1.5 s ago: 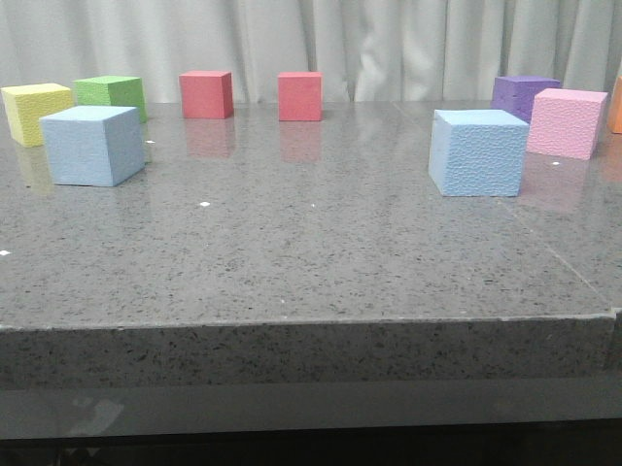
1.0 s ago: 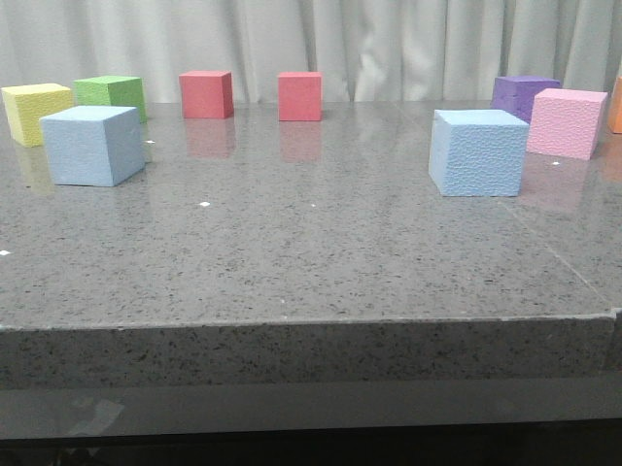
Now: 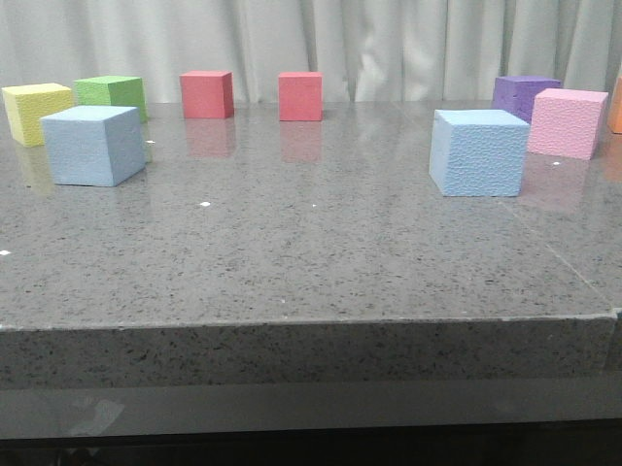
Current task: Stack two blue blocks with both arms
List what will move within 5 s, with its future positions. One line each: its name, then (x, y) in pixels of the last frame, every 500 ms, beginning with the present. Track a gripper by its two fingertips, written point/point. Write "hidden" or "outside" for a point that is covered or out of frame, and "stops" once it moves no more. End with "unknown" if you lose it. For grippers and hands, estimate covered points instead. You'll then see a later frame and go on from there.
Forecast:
textured light blue foam block: (478, 152) (478, 152) (478, 152) (478, 152) (478, 152) (478, 152) (478, 152) (479, 152) (430, 132) (388, 139) (351, 152)
robot's right gripper: outside outside outside outside outside outside (435, 56)/(519, 60) (417, 137)/(484, 139) (380, 107)/(442, 112) (261, 135)/(324, 139) (255, 143)/(328, 147)

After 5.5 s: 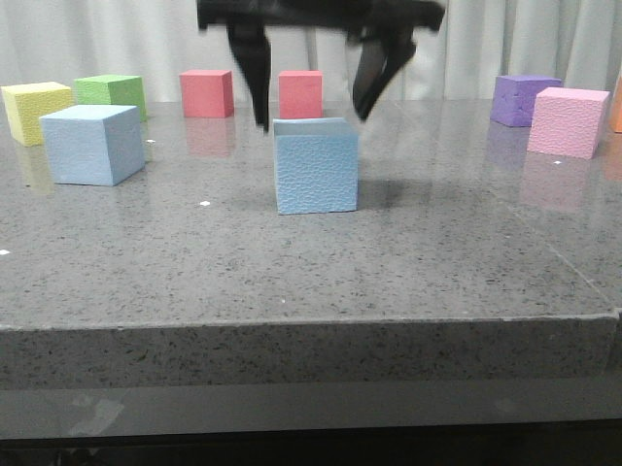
smooth light blue foam block: (92, 145) (92, 145) (92, 145) (92, 145) (92, 145) (92, 145) (92, 145) (92, 145) (136, 89) (201, 65) (263, 79)
robot's left gripper: outside outside outside outside outside outside (58, 14)/(122, 17) (83, 91)/(143, 93) (99, 63)/(143, 68) outside (330, 7)/(337, 24)
robot's right gripper: (254, 89)/(331, 94) outside outside outside outside outside stops

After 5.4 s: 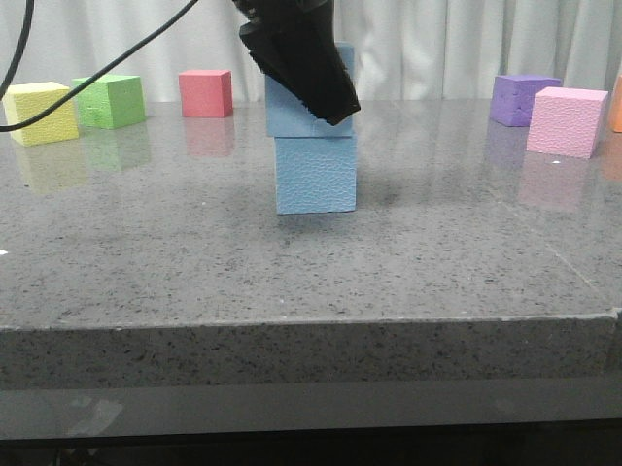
robot's left gripper: (330, 15)/(340, 39) outside outside outside outside outside outside outside outside stops

